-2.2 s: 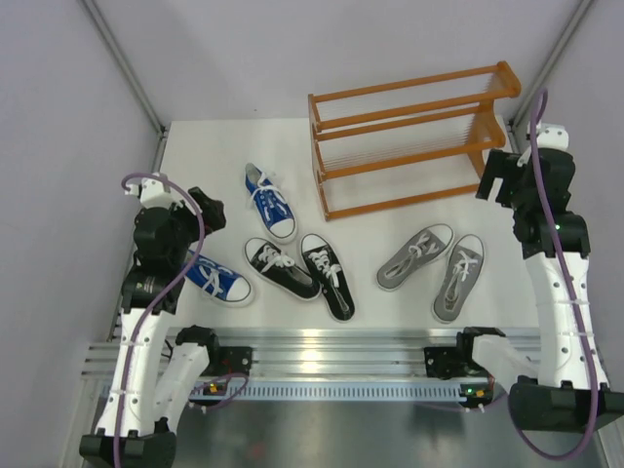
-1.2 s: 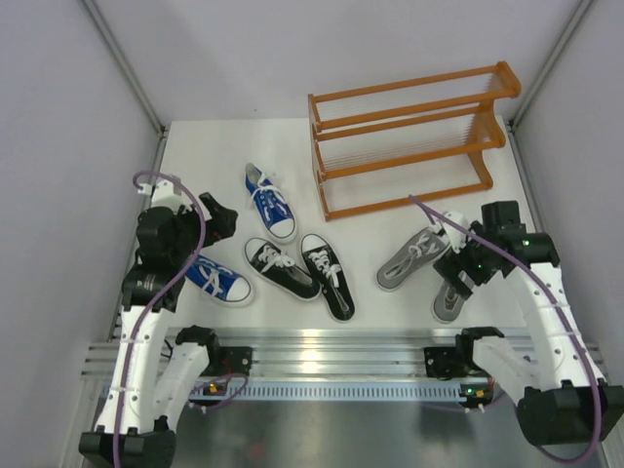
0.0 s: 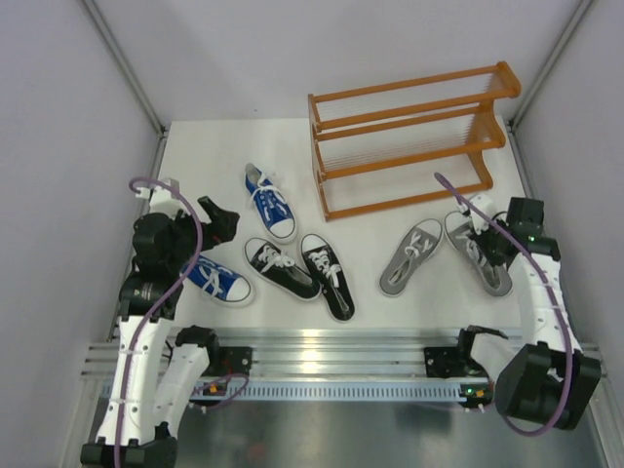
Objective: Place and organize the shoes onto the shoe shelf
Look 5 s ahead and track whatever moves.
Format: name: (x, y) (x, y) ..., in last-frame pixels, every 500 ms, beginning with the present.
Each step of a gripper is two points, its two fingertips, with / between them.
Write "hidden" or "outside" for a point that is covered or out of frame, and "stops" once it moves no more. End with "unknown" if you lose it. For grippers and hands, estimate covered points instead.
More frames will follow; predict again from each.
gray sneaker: (478, 254) (470, 210) (465, 183) (455, 169) stops
gray sneaker: (410, 256) (411, 257) (411, 257) (411, 257) (411, 257) (411, 257) (411, 257) (411, 257) (416, 249) (422, 232) (420, 221)
robot's left gripper: (206, 223)/(236, 214) (206, 223)/(236, 214) (208, 221)/(238, 212) (211, 221)/(240, 212) (216, 220)/(244, 210) (310, 227)/(340, 229) (393, 263)/(413, 269) (397, 275)/(408, 280) (407, 264)/(407, 264) (411, 222)/(411, 222) (415, 207)/(415, 207)
robot's right gripper: (488, 252)/(489, 252) (487, 202)/(488, 202) (474, 184)/(475, 183) (465, 165)/(466, 165) (458, 166)/(475, 161) (460, 185)/(492, 166) (455, 242)/(484, 225) (461, 242)/(492, 228) (462, 241)/(493, 228) (470, 231)/(503, 219) (467, 232)/(497, 220)

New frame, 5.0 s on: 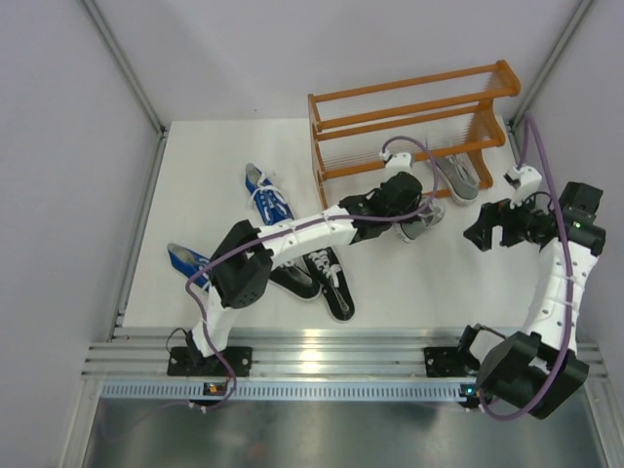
gray sneaker: (420, 220) (423, 239) (425, 252) (425, 252) (426, 238) (424, 204) (423, 193) (421, 198) (416, 187) (412, 185) (409, 186)
wooden shoe shelf: (408, 139) (408, 139) (408, 139) (408, 139) (408, 139) (405, 134) (402, 127) stops
robot's left gripper: (416, 207)/(416, 207) (418, 250)/(418, 250) (404, 241)/(425, 245) (356, 206)/(383, 215) (320, 194)/(349, 203) (297, 192)/(329, 200) (292, 190)/(324, 198) (295, 191)/(327, 199) stops
robot's right gripper: (466, 233)/(496, 222) (447, 247)/(470, 242) (438, 254)/(462, 250) (431, 262)/(447, 258) (436, 260)/(436, 260) (440, 213)/(441, 213) (438, 200)/(438, 199) (436, 209)/(437, 209) (430, 197)/(431, 197) (418, 185)/(427, 182) (413, 187)/(431, 171)

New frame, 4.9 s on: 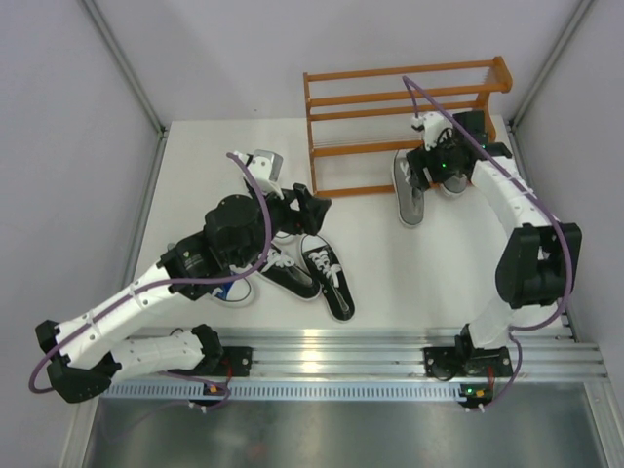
robot's right gripper: (412, 184)/(432, 170) (412, 210)/(430, 193) (409, 214)/(428, 205) (418, 208)/(418, 208) (425, 187)/(426, 187) (426, 176)/(427, 175) (423, 182)/(434, 180) (418, 175)/(432, 166) (415, 192)/(427, 181) (414, 201)/(419, 195) (416, 196)/(417, 196)

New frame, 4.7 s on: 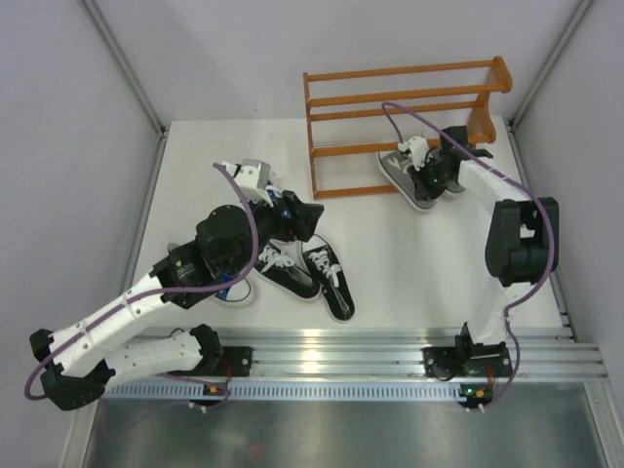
gray sneaker: (407, 177) (409, 173) (413, 169) (414, 168) (414, 166) (415, 165) (415, 163) (415, 163) stops
robot's right gripper: (416, 198)/(417, 197) (416, 188)/(416, 188) (419, 182)/(419, 182) (419, 181)/(419, 181) (417, 178)/(417, 178) (418, 176)/(418, 175) (420, 176)/(420, 176) (423, 175)/(423, 174) (425, 169)/(425, 169) (423, 170)/(425, 169) (417, 178)/(438, 162)

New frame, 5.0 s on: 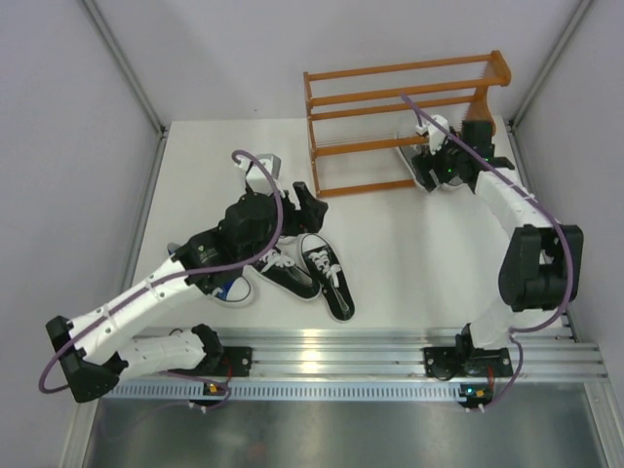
blue sneaker: (270, 203) (270, 203) (270, 203) (271, 204) (272, 183) (324, 197) (334, 192) (335, 185) (345, 196) (364, 240) (368, 251)
robot's left gripper: (293, 204)/(324, 203) (256, 199)/(275, 182) (254, 196)/(268, 182) (261, 198)/(265, 195) (261, 176)/(264, 173) (311, 188)/(314, 184) (325, 188)/(327, 184) (323, 175)/(325, 172) (293, 198)/(317, 190) (316, 200)/(334, 231) (364, 225)/(368, 257)
robot's right gripper: (419, 178)/(439, 160) (418, 227)/(433, 208) (417, 231)/(433, 213) (421, 230)/(437, 212) (425, 213)/(442, 195) (367, 215)/(381, 198) (350, 228)/(372, 221) (354, 221)/(357, 220) (385, 228)/(388, 222) (417, 233)/(416, 224) (416, 233)/(414, 224)

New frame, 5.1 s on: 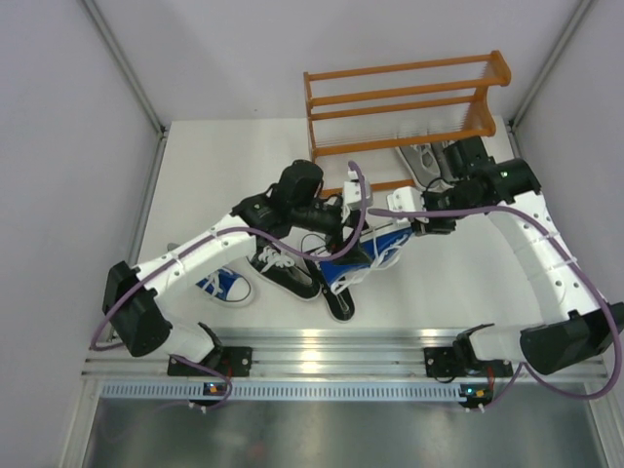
blue sneaker: (369, 253) (377, 240) (393, 199) (406, 184) (409, 179) (428, 173) (427, 175) (430, 153) (432, 139) (427, 129) (421, 120)
robot's left gripper: (369, 231)/(373, 261) (373, 230)/(377, 236) (388, 199)/(393, 199) (401, 189)/(406, 189) (400, 184)/(406, 183) (390, 179)/(409, 177) (329, 162)/(358, 169) (269, 169)/(303, 176) (257, 176)/(291, 181) (255, 177)/(289, 183) (257, 182)/(291, 187)
robot's right gripper: (416, 232)/(414, 223) (416, 229)/(424, 195) (416, 227)/(433, 221) (404, 216)/(418, 218) (405, 216)/(406, 216) (428, 208)/(429, 208) (436, 210)/(436, 210) (443, 185)/(444, 185) (449, 164)/(449, 164) (443, 147)/(443, 147) (435, 138)/(436, 138)

